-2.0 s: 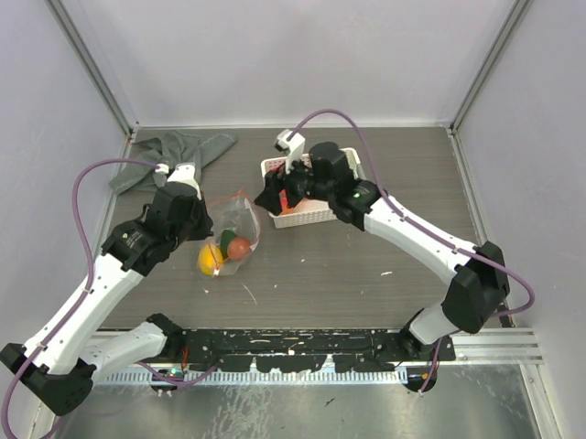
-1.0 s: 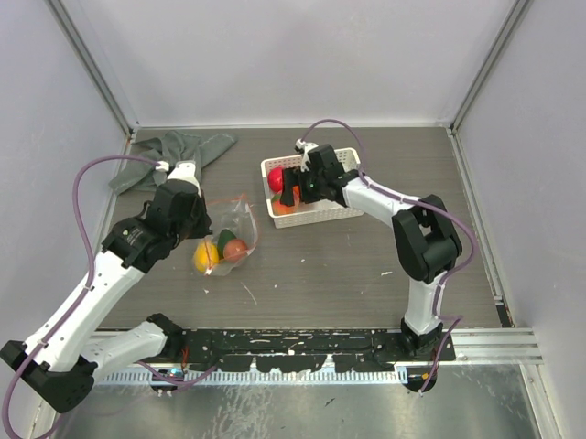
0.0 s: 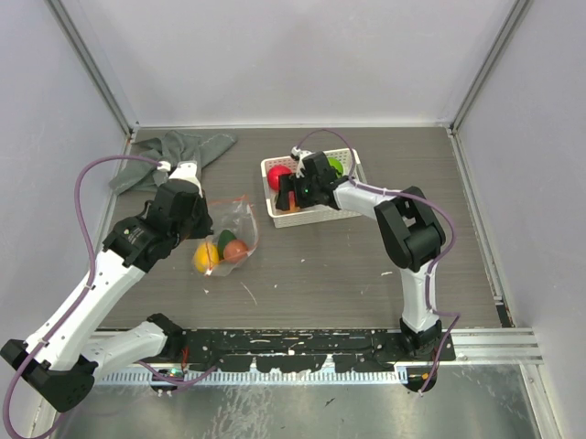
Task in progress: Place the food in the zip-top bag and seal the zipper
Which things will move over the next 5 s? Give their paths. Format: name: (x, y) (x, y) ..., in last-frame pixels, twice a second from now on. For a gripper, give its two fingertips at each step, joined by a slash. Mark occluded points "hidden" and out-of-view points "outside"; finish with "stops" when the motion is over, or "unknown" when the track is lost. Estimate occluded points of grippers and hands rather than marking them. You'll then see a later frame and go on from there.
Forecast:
clear zip-top bag: (225, 235) (225, 235) (227, 236) (229, 238) (230, 241) (236, 241) (237, 241) (236, 241) (235, 236) (234, 231) (234, 230)
peach with green leaf: (289, 199) (295, 188) (286, 183) (255, 209) (238, 233) (242, 221) (240, 226) (234, 230) (226, 228) stops
yellow lemon: (206, 257) (206, 257) (207, 257) (207, 257) (210, 260) (221, 267) stops
reddish-brown round fruit: (235, 251) (235, 251) (237, 253) (238, 254) (240, 255) (247, 248) stops
robot's left gripper: (210, 220)/(211, 220) (211, 221)/(213, 221) (215, 221)/(216, 221) (219, 221)/(220, 221) (221, 222)/(222, 222) (228, 224)/(229, 224) (231, 224)/(232, 224) (229, 224)/(230, 224) (223, 222)/(224, 222) (219, 220)/(220, 220) (218, 218)/(219, 218)
robot's right gripper: (277, 207)/(299, 203) (284, 192)/(308, 186) (279, 190)/(304, 177) (247, 228)/(266, 203) (233, 254)/(248, 229) (232, 235)/(254, 216) (229, 236)/(252, 218) (227, 237)/(251, 218) (232, 235)/(256, 212) (264, 210)/(290, 188) (310, 174)/(341, 165)

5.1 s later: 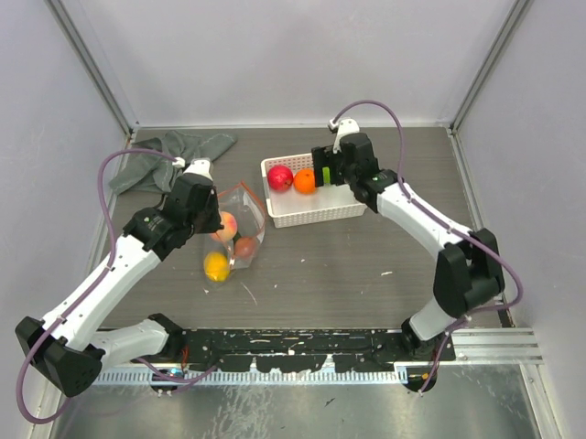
clear zip-top bag: (233, 230) (233, 230) (232, 230) (231, 230) (230, 234) (229, 238) (229, 241) (231, 242) stops
small green watermelon: (331, 170) (330, 171) (330, 172) (330, 176) (316, 181) (302, 186) (286, 195) (266, 213) (246, 231) (245, 233) (244, 241)
reddish-brown round fruit: (245, 248) (244, 248) (243, 249) (242, 250) (239, 254) (236, 258) (235, 261) (238, 261) stops
robot's right gripper: (315, 173)/(345, 166) (317, 163)/(346, 161) (315, 166)/(341, 165) (321, 170)/(346, 170) (324, 164)/(351, 164) (302, 171)/(329, 166) (263, 195)/(289, 180) (237, 221)/(257, 200) (225, 235)/(245, 216) stops

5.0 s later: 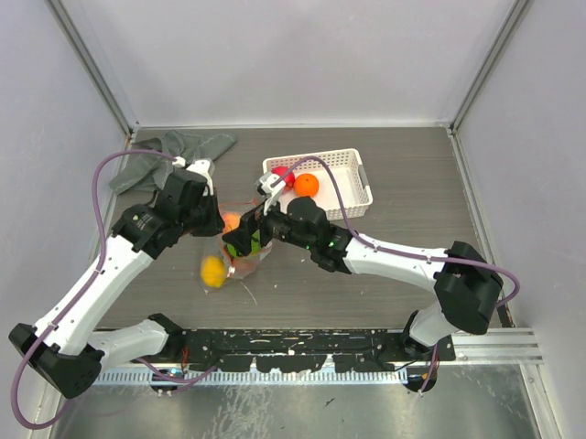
clear zip-top bag: (233, 244) (232, 244) (231, 244) (234, 242) (241, 236) (240, 235) (235, 237) (231, 237) (228, 236) stops
peach with green leaf: (233, 225) (233, 225) (233, 226) (239, 224) (250, 221) (245, 222) (236, 222) stops
small green watermelon: (244, 241) (243, 243) (242, 244) (241, 244) (240, 243) (231, 245) (222, 246) (218, 245) stops
yellow lemon: (213, 272) (211, 270) (210, 270) (218, 270) (237, 271) (233, 271) (222, 272) (216, 271) (212, 269) stops
dark green avocado: (232, 251) (231, 251) (230, 252) (235, 250) (249, 244) (247, 242) (238, 242) stops
reddish-brown round fruit: (242, 262) (239, 264) (237, 265) (241, 265) (255, 262) (253, 262) (244, 262) (238, 262) (233, 264) stops
robot's left gripper: (222, 223)/(223, 223) (220, 224)/(221, 224) (219, 224)/(220, 224) (218, 224)/(219, 224) (220, 225)/(221, 225) (211, 224)/(212, 224) (207, 222)/(208, 222) (208, 218)/(209, 218) stops
robot's right gripper: (223, 236)/(244, 216) (231, 229)/(254, 206) (253, 229)/(271, 215) (263, 231)/(263, 231) (253, 216)/(253, 216) (267, 209)/(268, 208) (260, 212)/(272, 201) (278, 183)/(300, 169) (298, 179)/(324, 171) (298, 184)/(322, 179) (301, 184)/(323, 180)

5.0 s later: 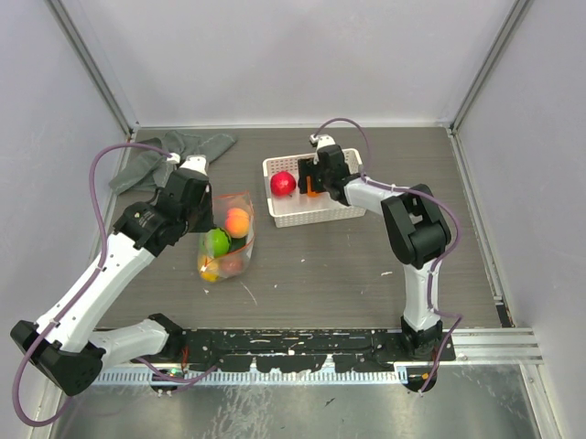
orange: (311, 185) (318, 180) (299, 175) (258, 205) (241, 225) (244, 253) stops
red apple: (283, 184) (285, 187) (285, 198) hidden (286, 194) (286, 195) (286, 198) (286, 200) (287, 202) (288, 198) (290, 194)
robot's right gripper: (301, 184)/(323, 180) (306, 179)/(330, 174) (287, 176)/(312, 164) (245, 215)/(264, 189) (230, 237)/(245, 210) (229, 239)/(246, 209) (234, 232)/(253, 201) (279, 181)/(305, 165) (281, 190)/(305, 181) (276, 200)/(299, 192) (277, 201)/(299, 193)

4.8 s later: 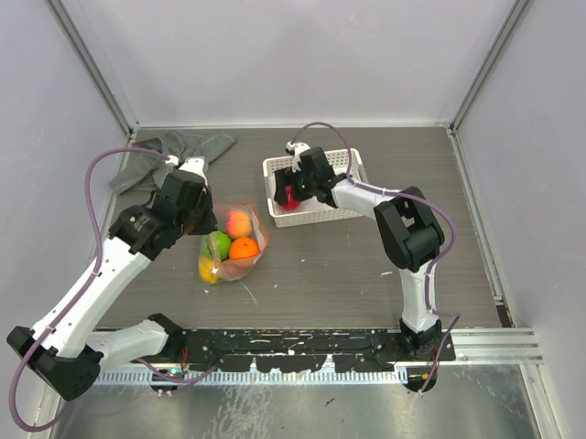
clear zip-top bag: (232, 241) (232, 241) (231, 241) (231, 241) (231, 241) (232, 241) (232, 242) (234, 242) (255, 236) (272, 231) (274, 228)
peach with green leaf: (239, 224) (239, 224) (239, 224) (239, 224) (239, 224) (239, 225) (239, 225) (238, 223) (259, 216) (276, 214) (277, 211)
small green watermelon: (218, 245) (218, 245) (218, 245) (218, 245) (217, 245) (215, 246) (215, 246) (217, 247) (240, 242) (260, 240) (263, 236)
orange: (244, 252) (244, 252) (244, 252) (244, 252) (246, 250) (248, 247) (249, 246) (251, 245) (269, 237) (286, 232) (289, 228)
red apple: (288, 198) (293, 185) (280, 191) (246, 219) (242, 232) (238, 245) (237, 249) (239, 249) (250, 251) (269, 255) (275, 253)
yellow lemon: (211, 269) (211, 269) (211, 269) (211, 269) (210, 268) (210, 268) (210, 268) (212, 269) (247, 269) (268, 266) (272, 263)
reddish-brown round fruit: (233, 267) (233, 267) (233, 267) (233, 267) (234, 267) (234, 268) (234, 268) (238, 267) (266, 261) (285, 256) (288, 252)
robot's left gripper: (214, 220)/(215, 220) (214, 220)/(215, 220) (214, 220)/(215, 220) (215, 220)/(216, 220) (216, 220)/(217, 220) (216, 221)/(217, 221) (216, 221)/(217, 221) (218, 223)/(219, 223) (234, 223)/(235, 223) (249, 215)/(253, 215) (227, 228)/(241, 227)
robot's right gripper: (276, 200)/(298, 192) (281, 191)/(304, 182) (277, 183)/(300, 168) (243, 223)/(256, 202) (228, 242)/(240, 219) (233, 234)/(251, 207) (254, 226)/(273, 210) (266, 228)/(267, 228) (271, 219)/(272, 219) (294, 209)/(295, 209) (290, 201)/(291, 201)

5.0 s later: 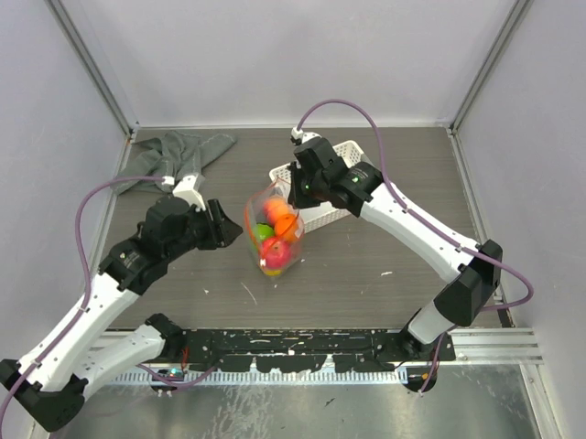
clear zip-top bag: (274, 228) (273, 226) (274, 223) (274, 221) (275, 220) (271, 222) (269, 235) (290, 237) (283, 246) (279, 248) (281, 251)
peach with green leaf: (277, 210) (274, 210) (271, 209) (271, 208) (271, 207) (272, 209) (275, 224) (293, 225) (286, 234) (281, 235) (288, 239)
small green watermelon: (263, 236) (262, 234) (261, 232) (261, 231) (260, 230) (257, 229) (255, 238) (270, 235) (267, 247) stops
orange: (288, 228) (287, 225) (287, 223) (287, 222) (287, 221) (284, 224) (283, 240) (296, 247) (293, 252) (290, 252) (293, 258)
red apple: (275, 252) (275, 250) (277, 247) (278, 245) (278, 244) (268, 243) (260, 253) (275, 258) (272, 267) stops
yellow lemon: (272, 262) (272, 261) (273, 259) (274, 258) (274, 257) (265, 259) (252, 271) (261, 268) (259, 282) stops
reddish-brown round fruit: (288, 252) (288, 250) hidden hidden hidden (281, 249) (274, 264) (284, 264) (283, 274) (282, 275) (280, 278)
robot's left gripper: (227, 229)/(241, 228) (242, 244)/(260, 246) (245, 248)/(264, 254) (248, 246)/(268, 256) (257, 247)/(278, 259) (257, 246)/(261, 248) (251, 245)/(253, 246) (276, 252)/(277, 253) (267, 258)/(269, 260) stops
robot's right gripper: (290, 201)/(291, 201) (285, 197)/(286, 197) (284, 194)/(285, 194) (283, 193)/(283, 193) (281, 193)/(281, 193) (280, 193)/(281, 193) (294, 209)/(295, 209) (332, 208)/(341, 207) (317, 211)/(339, 205) (302, 206)/(324, 199) (296, 199)/(317, 191)

